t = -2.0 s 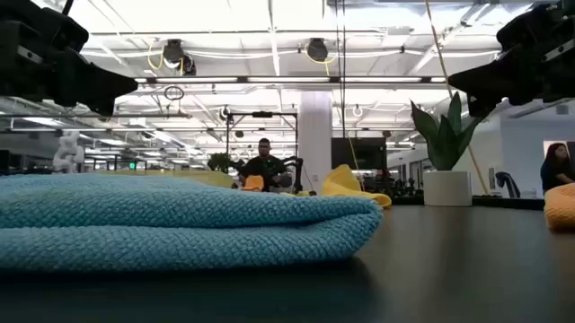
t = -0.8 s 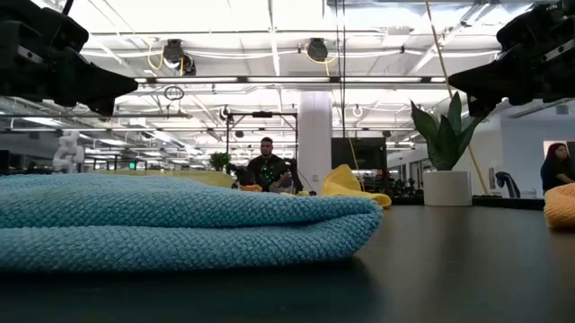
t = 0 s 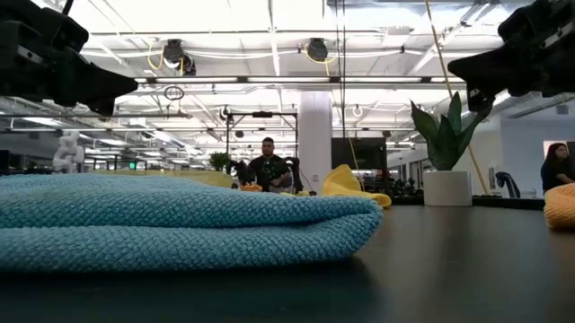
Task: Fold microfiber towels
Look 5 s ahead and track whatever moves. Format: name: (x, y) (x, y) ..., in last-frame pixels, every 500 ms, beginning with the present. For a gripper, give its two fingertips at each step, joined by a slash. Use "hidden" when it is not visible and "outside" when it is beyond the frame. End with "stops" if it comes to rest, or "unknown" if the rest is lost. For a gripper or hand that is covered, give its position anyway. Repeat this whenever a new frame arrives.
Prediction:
yellow microfiber towel: (349, 190) (349, 190) (349, 190) (349, 190) (349, 190) (349, 191) (354, 174) (363, 144) (372, 115) (360, 111) (352, 126)
left gripper: (137, 85)/(110, 115) (137, 85)/(110, 115) (137, 85)/(110, 115) (137, 84)/(110, 115) (138, 84)/(110, 115) (138, 84)/(110, 115) (139, 83)/(110, 113) (141, 81)/(110, 111) (143, 80)/(110, 109) (142, 50)/(109, 93) (155, 37)/(120, 83)
right gripper: (447, 66)/(473, 111) (440, 28)/(465, 88) (380, 118)/(413, 134) (337, 169)/(360, 170) (334, 192)/(357, 189) (335, 192)/(351, 189) outside outside outside outside outside

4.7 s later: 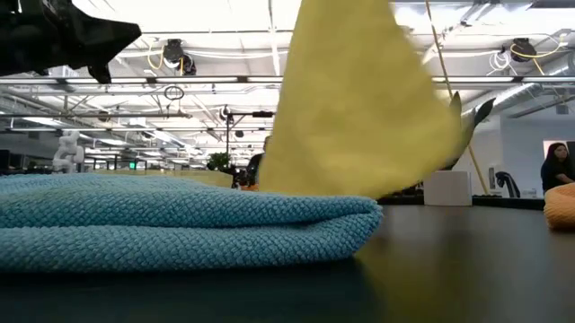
yellow microfiber towel: (350, 117) (353, 132) (355, 147) (358, 161) (362, 165) (367, 168) (375, 164) (382, 161) (362, 165) (358, 98) (341, 142)
left gripper: (141, 31)/(108, 83) (165, 41)/(128, 84) (189, 51)/(147, 85) (213, 60)/(167, 86) (280, 118)/(254, 125) (348, 176)/(341, 164) (363, 196)/(364, 182) (356, 201)/(360, 193) (339, 157)/(336, 153) outside (206, 118)/(202, 117)
right gripper: outside outside outside (347, 69)/(350, 66) (356, 86)/(359, 83) (365, 102)/(368, 100) (375, 93)/(378, 90) (390, 84)/(393, 80) (400, 81)/(403, 78) outside (426, 73)/(429, 70)

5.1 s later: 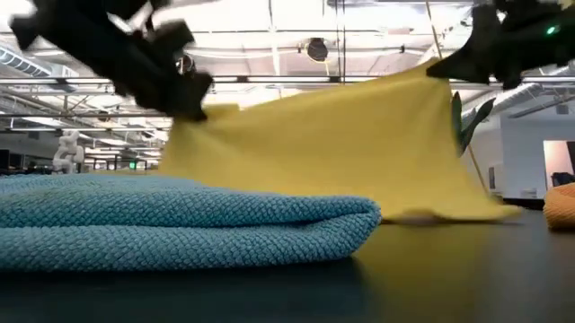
yellow microfiber towel: (337, 157) (329, 180) (332, 194) (337, 203) (337, 204) (340, 205) (340, 205) (328, 205) stops
left gripper: (206, 118)/(202, 117) (221, 142)/(218, 140) (220, 158)/(216, 154) (220, 167)/(212, 165) (241, 165)/(223, 170) (252, 179)/(241, 183) (205, 199)/(214, 190) (256, 151)/(248, 150) (256, 177)/(249, 174) (250, 198)/(247, 193) (232, 198)/(237, 192)
right gripper: (426, 73)/(429, 70) (406, 134)/(409, 131) (388, 151)/(393, 147) (381, 166)/(384, 161) (409, 202)/(398, 198) (398, 175)/(395, 170) (388, 212)/(382, 207) (403, 168)/(401, 164) (397, 158)/(394, 154) (396, 155)/(393, 151) (419, 171)/(412, 167)

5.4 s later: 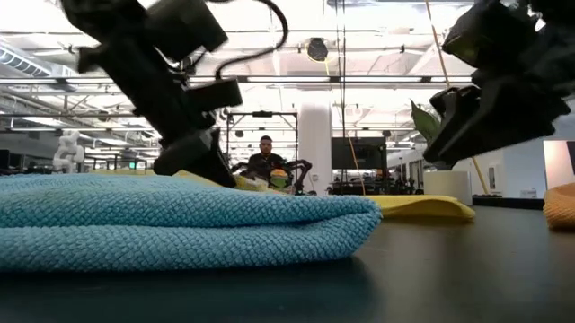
yellow microfiber towel: (331, 202) (341, 197) (339, 181) (323, 115) (296, 49) (328, 143) (338, 172) (343, 185) (338, 178) (341, 190) (345, 191)
left gripper: (234, 188)/(235, 183) (230, 169)/(233, 165) (226, 142)/(229, 137) (212, 38)/(216, 33) outside (246, 100)/(249, 97) (247, 130)/(250, 126) (249, 167)/(251, 163) (246, 143)/(249, 139) (246, 168)/(248, 164) (240, 170)/(243, 167)
right gripper: (440, 161)/(424, 159) (469, 221)/(450, 201) (460, 187)/(457, 169) (440, 61)/(438, 56) outside (401, 102)/(398, 99) (407, 126)/(405, 122) (416, 155)/(413, 152) (408, 141)/(406, 137) (415, 175)/(412, 171) (438, 183)/(435, 179)

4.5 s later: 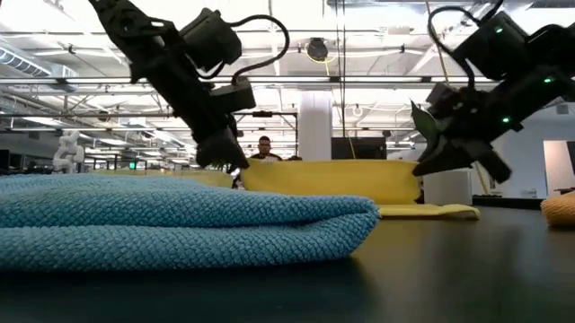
yellow microfiber towel: (341, 190) (345, 191) (349, 193) (352, 194) (356, 192) (363, 197) (368, 202) (367, 203) (364, 206) (323, 206) (322, 206)
left gripper: (246, 168)/(248, 164) (240, 170)/(243, 167) (235, 173)/(238, 169) (229, 176)/(233, 171) (239, 169)/(242, 164) (234, 185)/(237, 180) (227, 200)/(231, 195) (240, 199)/(240, 194) (260, 196)/(254, 191) (214, 203)/(218, 197) (268, 155)/(272, 149)
right gripper: (415, 175)/(412, 171) (438, 183)/(435, 179) (461, 191)/(457, 186) (483, 199)/(480, 193) (475, 177)/(472, 172) (493, 183)/(488, 178) (512, 198)/(508, 193) (505, 192)/(499, 187) (487, 181)/(478, 177) (456, 197)/(450, 191) (431, 190)/(426, 184)

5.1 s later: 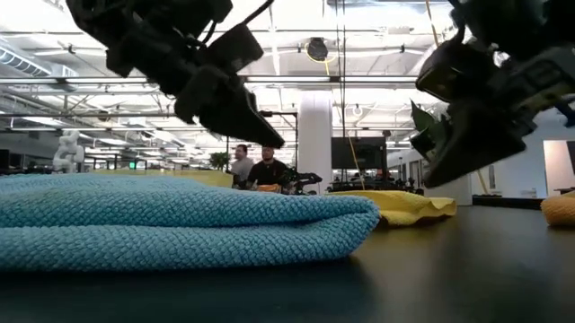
yellow microfiber towel: (322, 206) (322, 206) (322, 206) (322, 206) (335, 197) (346, 190) (349, 193) (352, 197) (352, 201) (352, 197) (342, 193)
blue microfiber towel: (175, 224) (175, 224) (175, 224) (175, 224) (175, 224) (175, 224) (175, 224) (175, 224) (175, 224) (175, 224) (159, 216)
left gripper: (280, 147)/(284, 142) (287, 167)/(292, 161) (289, 153)/(294, 146) (295, 143)/(299, 135) (295, 141)/(300, 134) (299, 147)/(304, 140) (311, 171)/(315, 161) (319, 190)/(323, 176) (311, 193)/(315, 177) (267, 193)/(271, 184) (217, 198)/(225, 193)
right gripper: (429, 188)/(423, 182) (395, 195)/(385, 188) (464, 188)/(429, 179) (415, 226)/(404, 193) (390, 184)/(380, 163) (369, 151)/(361, 139) (389, 152)/(378, 142) (415, 158)/(399, 149) (435, 175)/(421, 164) (424, 165)/(421, 153) (422, 162)/(420, 150)

